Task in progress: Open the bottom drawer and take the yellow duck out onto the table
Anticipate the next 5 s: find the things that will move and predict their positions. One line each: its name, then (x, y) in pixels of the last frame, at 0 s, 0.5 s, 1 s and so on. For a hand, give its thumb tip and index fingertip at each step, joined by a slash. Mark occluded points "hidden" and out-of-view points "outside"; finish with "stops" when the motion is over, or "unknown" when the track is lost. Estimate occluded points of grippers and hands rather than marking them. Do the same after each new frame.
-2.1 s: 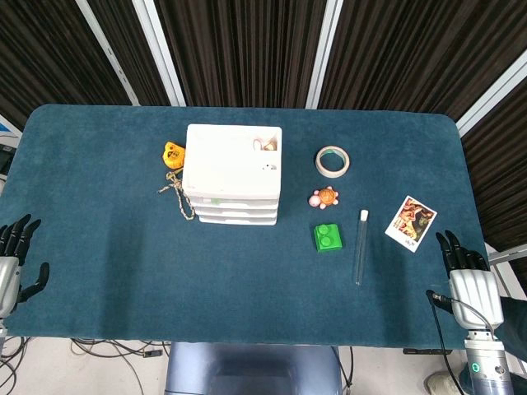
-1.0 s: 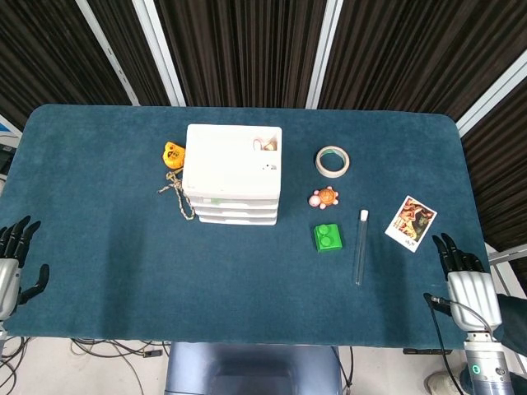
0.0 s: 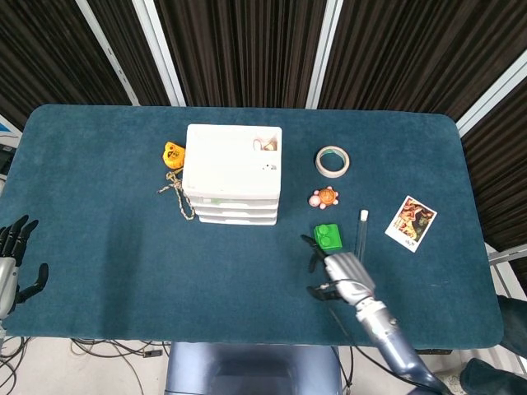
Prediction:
right robot hand: (309, 289)/(302, 236) (261, 287)/(249, 246) (240, 278)/(229, 239) (229, 272)/(222, 239) (230, 264)/(225, 232) (233, 255)/(230, 224) (231, 255)/(229, 224) (231, 253)/(229, 222) (230, 252)/(228, 221) stops

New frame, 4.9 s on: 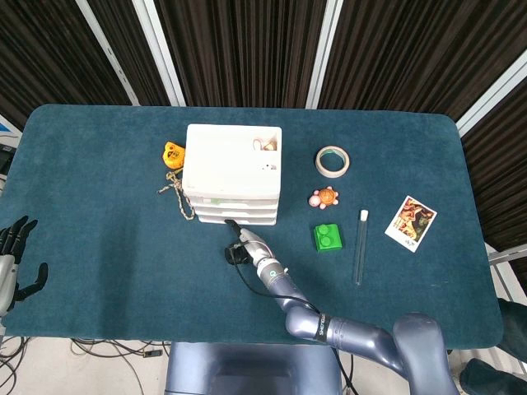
clear plastic drawer: (237, 204) (236, 207) (234, 211) (231, 220) (227, 226) (227, 226) (227, 226) (227, 226) (227, 226) (226, 230) (225, 238)
yellow toy duck: hidden hidden hidden hidden (228, 225) (228, 225) (228, 225) (228, 225) (228, 225) (227, 230) (226, 239)
right robot hand: (226, 251)/(226, 221) (225, 255)/(223, 224) (224, 262)/(220, 229) (221, 271)/(217, 238) (221, 283)/(212, 249) (223, 291)/(212, 257) (233, 271)/(223, 234) (236, 271)/(226, 236) (231, 271)/(221, 236) (228, 275)/(217, 246) (229, 282)/(216, 255)

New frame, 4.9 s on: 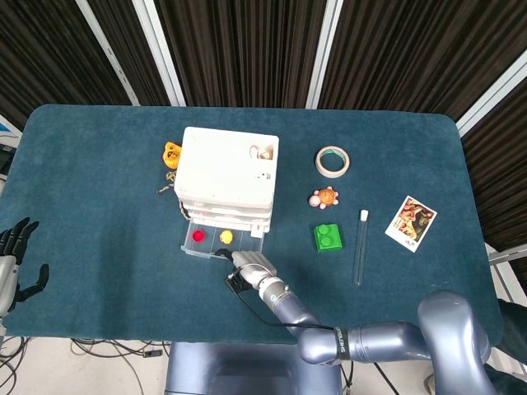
right robot hand: (228, 281)/(216, 253) (230, 287)/(216, 261) (230, 281)/(216, 246) (229, 263)/(217, 230) (225, 257)/(214, 228) (222, 258)/(212, 234) (221, 256)/(213, 234) (220, 255)/(214, 234) (220, 254)/(216, 236) (220, 253)/(216, 238) (218, 253)/(212, 236)

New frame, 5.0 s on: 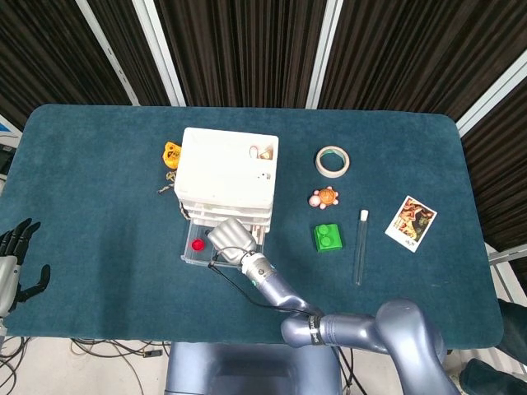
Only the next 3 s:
yellow toy duck: hidden (242, 251) (272, 256) hidden (283, 267) stops
right robot hand: (217, 253)/(212, 236) (238, 258)/(229, 240) (272, 264)/(263, 247) (280, 272)/(272, 255) (285, 274)/(274, 249) (318, 268)/(310, 231) (389, 263)/(386, 216)

